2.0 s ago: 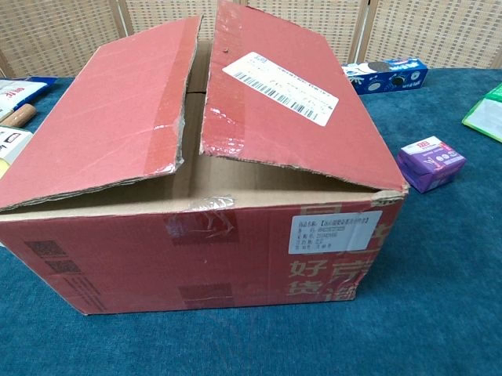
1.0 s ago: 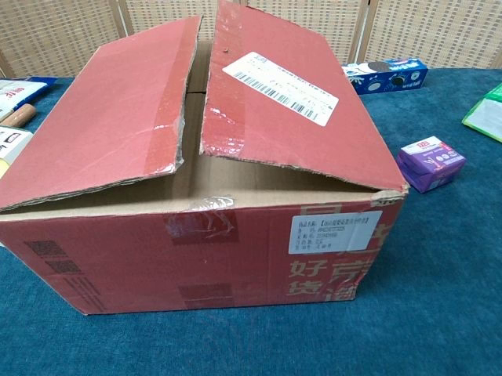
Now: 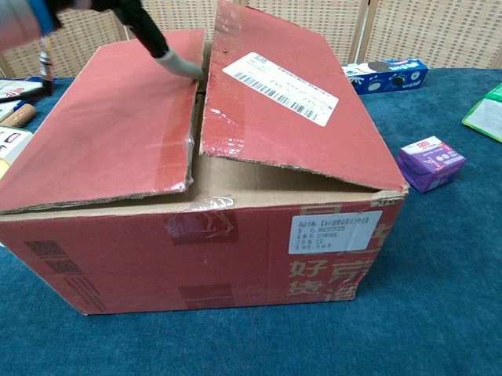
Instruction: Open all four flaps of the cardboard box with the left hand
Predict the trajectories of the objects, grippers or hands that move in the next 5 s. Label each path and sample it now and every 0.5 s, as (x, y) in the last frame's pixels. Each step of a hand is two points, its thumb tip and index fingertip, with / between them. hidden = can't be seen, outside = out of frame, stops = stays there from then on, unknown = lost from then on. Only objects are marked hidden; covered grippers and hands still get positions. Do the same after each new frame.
red cardboard box: (201, 172) (202, 168) (208, 168) (223, 163) (212, 173) (210, 175) (209, 175) (197, 172) (190, 167) (191, 169) (194, 173)
five-fingered robot hand: (202, 75)/(239, 0) (249, 69)/(286, 0) outside outside (385, 42)/(424, 0) (279, 83)/(331, 7) (215, 94)/(268, 27) (173, 81)/(235, 0) outside outside outside

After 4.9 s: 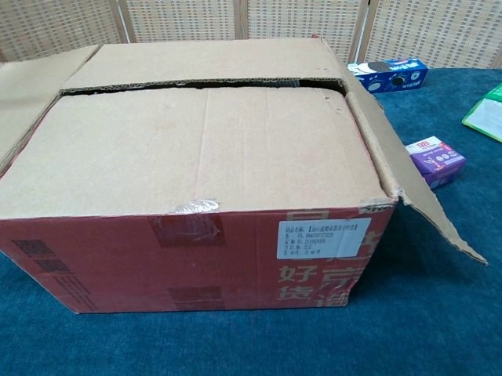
red cardboard box: (194, 173) (194, 173) (194, 173) (194, 173) (194, 173) (194, 160) (195, 159) (195, 160) (194, 171) stops
five-fingered robot hand: outside (32, 89)/(71, 0) (103, 106)/(160, 9) (133, 110)/(184, 16) (148, 98)/(192, 5) (135, 34)/(179, 0) outside outside outside (125, 42)/(161, 0) (134, 57)/(147, 34)

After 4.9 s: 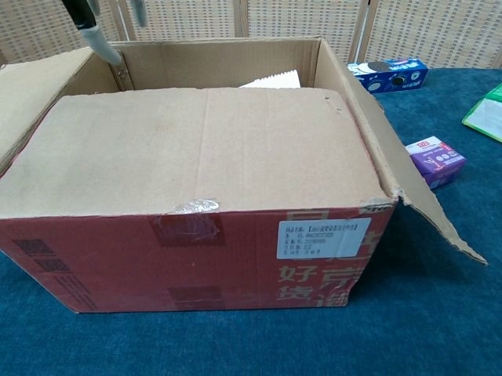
red cardboard box: (194, 173) (194, 173) (194, 173) (194, 173) (194, 174) (195, 173) (198, 160) (202, 152) (210, 149) (211, 184) (204, 208)
five-fingered robot hand: (120, 63)/(143, 25) (171, 42)/(160, 58) (203, 48)/(187, 76) (227, 64)/(205, 93) (237, 55)/(214, 93) (234, 0)/(218, 61) outside outside outside (231, 0)/(231, 136) (217, 0)/(228, 101)

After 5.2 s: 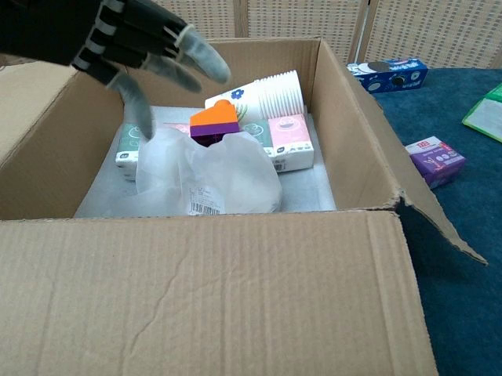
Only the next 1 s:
five-fingered robot hand: (208, 0)/(226, 78) (8, 0)/(22, 15) outside

